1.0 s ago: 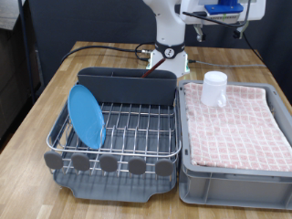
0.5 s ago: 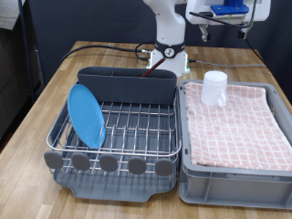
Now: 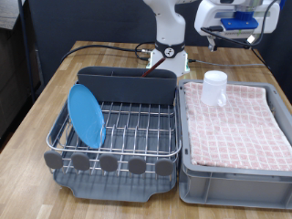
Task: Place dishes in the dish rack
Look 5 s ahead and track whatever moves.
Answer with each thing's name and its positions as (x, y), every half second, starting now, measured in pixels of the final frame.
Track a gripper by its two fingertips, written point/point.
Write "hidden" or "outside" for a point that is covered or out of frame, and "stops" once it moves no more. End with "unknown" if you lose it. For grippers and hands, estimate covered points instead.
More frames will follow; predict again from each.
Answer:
white mug: (214, 89) (214, 89) (214, 89) (214, 89) (214, 89) (214, 89) (214, 89) (212, 89) (211, 83) (209, 77) (206, 77)
gripper: (214, 50)/(242, 49) (218, 72)/(246, 70) (218, 84)/(245, 81) (216, 90)/(242, 87) (213, 95)/(238, 91) (210, 99)/(236, 95) (212, 100)/(229, 97) (217, 99)/(220, 99) (216, 93)/(218, 93) (216, 85)/(218, 85) (214, 86)/(217, 86)

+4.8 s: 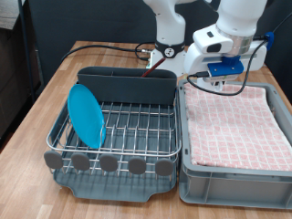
white mug: (209, 75) (202, 79) (198, 87) (196, 95) (190, 104) (183, 113) (176, 124) (173, 137) (170, 149) (166, 161) (164, 178)
gripper: (216, 84)/(218, 84) (206, 86)/(208, 86) (203, 89)/(206, 90) (199, 103)/(202, 103) (197, 104)/(201, 104) (189, 114)/(192, 115) (178, 129)/(182, 130) (175, 142)/(178, 143) (171, 155)/(175, 155) (167, 165)/(171, 166) (159, 174)/(176, 175)

